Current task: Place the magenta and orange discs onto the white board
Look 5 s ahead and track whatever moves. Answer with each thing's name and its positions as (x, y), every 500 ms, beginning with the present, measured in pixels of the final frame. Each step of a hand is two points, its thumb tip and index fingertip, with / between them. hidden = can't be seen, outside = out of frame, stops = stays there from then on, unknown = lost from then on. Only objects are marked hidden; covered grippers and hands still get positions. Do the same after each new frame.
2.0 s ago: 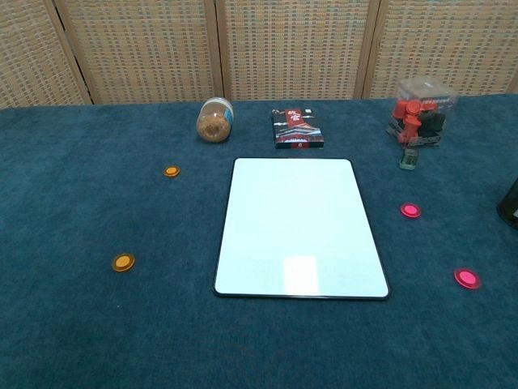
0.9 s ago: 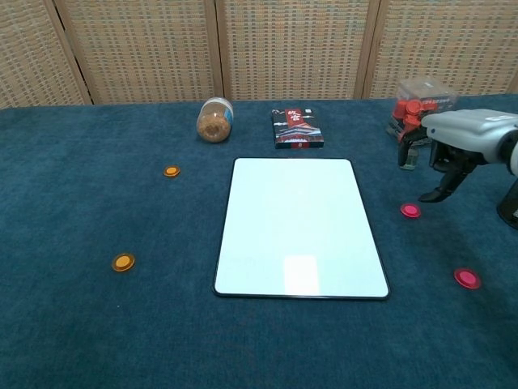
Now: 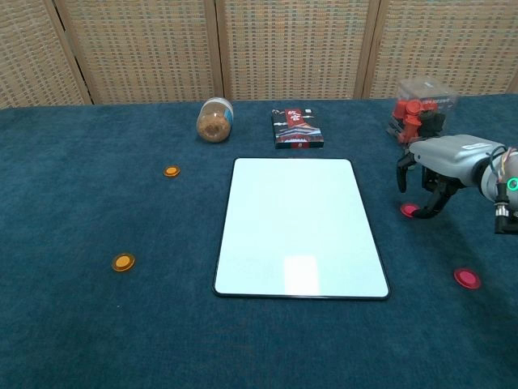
magenta disc: (410, 210) (410, 210) (410, 210) (413, 211) (383, 196) (318, 202) (314, 216) stops
right robot hand: (413, 214)/(402, 190) (410, 219)/(402, 199) (411, 220)/(404, 203) (415, 221)/(409, 203) (388, 208)/(379, 187) (323, 210)/(314, 189) (366, 220)/(344, 183) (463, 256)/(443, 222) (492, 287)/(469, 250) (473, 293)/(452, 258) (465, 297)/(444, 263)

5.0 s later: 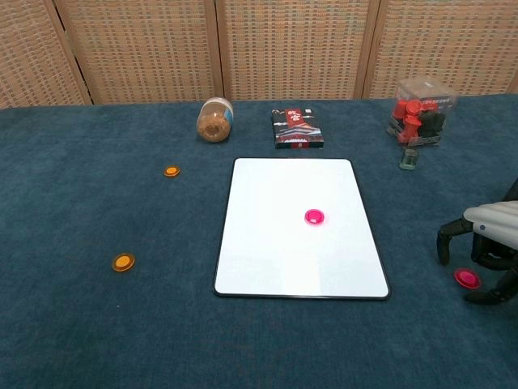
magenta disc: (467, 278) (467, 278) (467, 278) (468, 279) (445, 266) (383, 233) (318, 237) (301, 253) stops
right robot hand: (465, 297)/(444, 263) (468, 293)/(449, 266) (470, 291)/(453, 268) (471, 292)/(457, 269) (447, 280)/(436, 257) (384, 248)/(376, 225) (320, 251)/(311, 228) (321, 238)/(300, 199) (409, 172)/(385, 113) outside outside

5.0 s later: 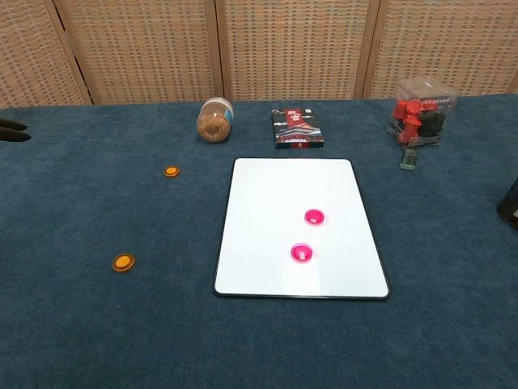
orange disc: (123, 262) (123, 262) (123, 262) (123, 262) (123, 262) (123, 262) (122, 261) (134, 248) (173, 227) (225, 239) (236, 247)
left robot hand: (0, 190)/(30, 137) (34, 233)/(82, 177) (65, 249)/(100, 218) (92, 258)/(116, 238) (109, 268)/(132, 248) (111, 270)/(133, 250) (113, 270)/(132, 252) (125, 258)/(145, 240) (165, 237)/(184, 219) (215, 245)/(238, 226) (213, 231)/(248, 201)

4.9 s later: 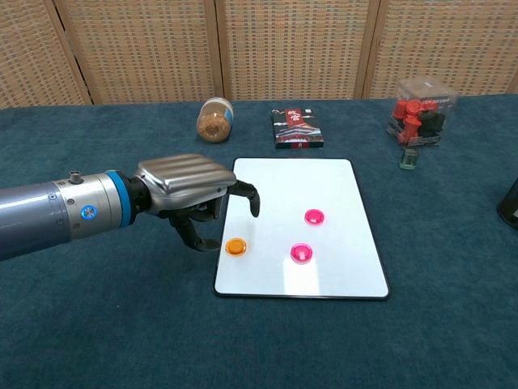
orange disc: hidden (172, 171) (172, 171) (172, 171) (172, 171) (172, 171) (171, 172) (171, 172) (182, 173) (213, 185) (228, 195)
left robot hand: (219, 245)/(256, 215) (189, 175)/(217, 145) (155, 142)/(173, 118) (166, 160)/(178, 144) (159, 171)/(172, 155) (161, 177)/(172, 162) (162, 181)/(173, 165) (164, 179)/(173, 166) (176, 178)/(185, 166) (206, 191)/(216, 178) (220, 202)/(231, 188)

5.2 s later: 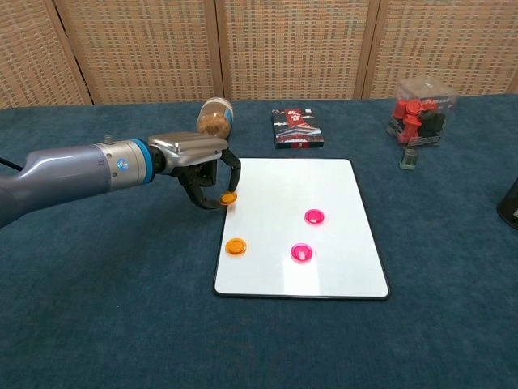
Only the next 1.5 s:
orange disc: (228, 198) (232, 205) (237, 210) (240, 212)
left robot hand: (220, 204)/(231, 190) (224, 212)/(236, 198) (228, 213)/(248, 194) (228, 195)/(256, 165)

